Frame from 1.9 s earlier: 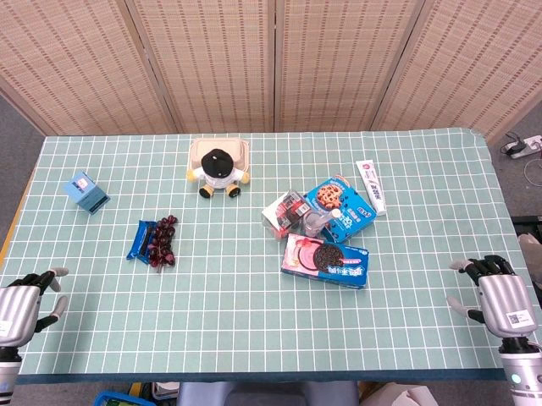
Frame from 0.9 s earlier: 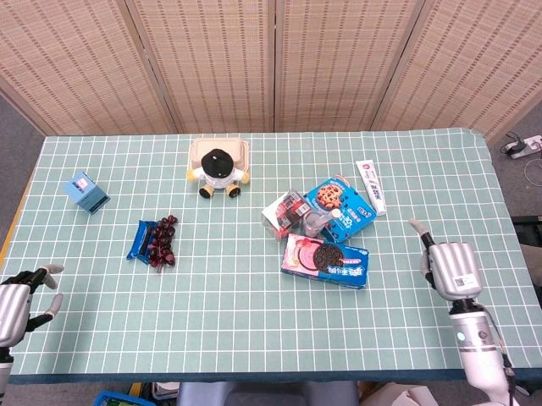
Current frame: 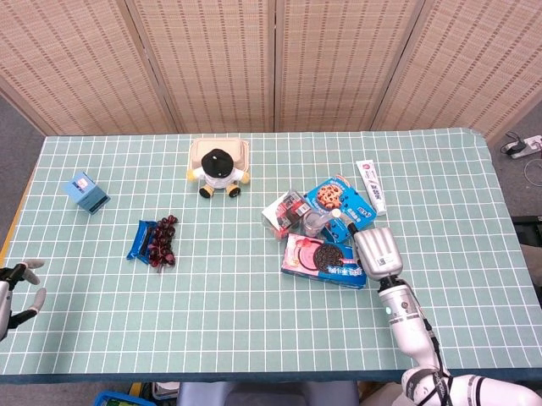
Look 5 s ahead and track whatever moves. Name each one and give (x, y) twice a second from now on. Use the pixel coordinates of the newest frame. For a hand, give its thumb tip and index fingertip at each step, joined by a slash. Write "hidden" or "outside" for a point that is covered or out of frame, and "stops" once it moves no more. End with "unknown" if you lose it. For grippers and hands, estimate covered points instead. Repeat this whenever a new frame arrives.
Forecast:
clear test tube with white stopper: (323, 221) (319, 222) (311, 224) (311, 224) (313, 223) (313, 223) (313, 223) (313, 225) (313, 226) (310, 228) (306, 232)
right robot hand: (355, 245)/(341, 216) (341, 244)/(329, 218) (332, 244)/(318, 216) (332, 242)/(321, 208) (328, 244)/(324, 205) (316, 236)/(316, 208) (308, 232)/(307, 216) (307, 230)/(309, 217) (308, 230)/(309, 217) (307, 233)/(306, 220) (304, 239)/(303, 225)

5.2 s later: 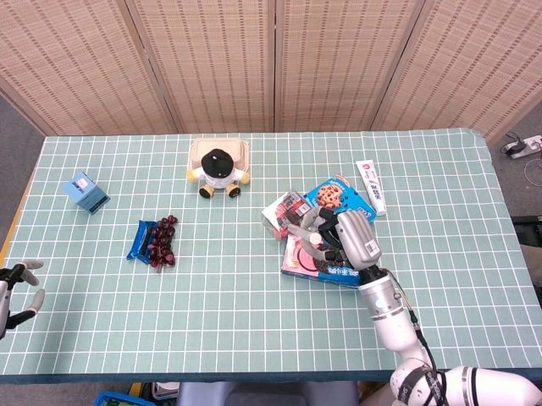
clear test tube with white stopper: (304, 233) (300, 245) (307, 245) (300, 253) (302, 255) (302, 255) (302, 257) (299, 258) (302, 255) (307, 255) (303, 251)
right robot hand: (303, 242)/(302, 228) (298, 251)/(298, 238) (306, 257)/(305, 244) (298, 259)/(298, 246) (301, 261)/(299, 250) (300, 261)/(301, 248) (301, 264)/(301, 251) (298, 263)/(299, 251) (300, 261)/(301, 250) (305, 264)/(305, 251) (301, 257)/(301, 244)

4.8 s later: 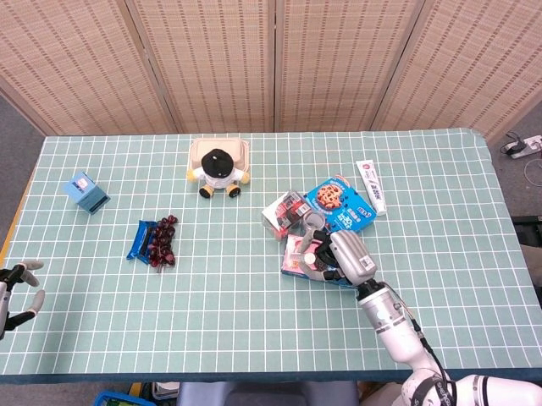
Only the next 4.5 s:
clear test tube with white stopper: (302, 257) (304, 242) (319, 219) (324, 214) stops
left robot hand: (42, 291)/(43, 265) (42, 291)/(43, 265) (41, 291)/(42, 265) (39, 291)/(39, 264) (37, 291)/(37, 264) (36, 291)/(36, 263) (36, 291)/(36, 264) (37, 291)/(38, 264) (44, 293)/(46, 266) (53, 295)/(56, 268)
right robot hand: (301, 263)/(301, 251) (302, 248)/(302, 234) (318, 225)/(319, 211) (323, 219)/(324, 206) (322, 221)/(323, 208) (318, 222)/(321, 210) (319, 223)/(320, 207) (324, 228)/(324, 198) (355, 241)/(354, 196) (414, 265)/(415, 220)

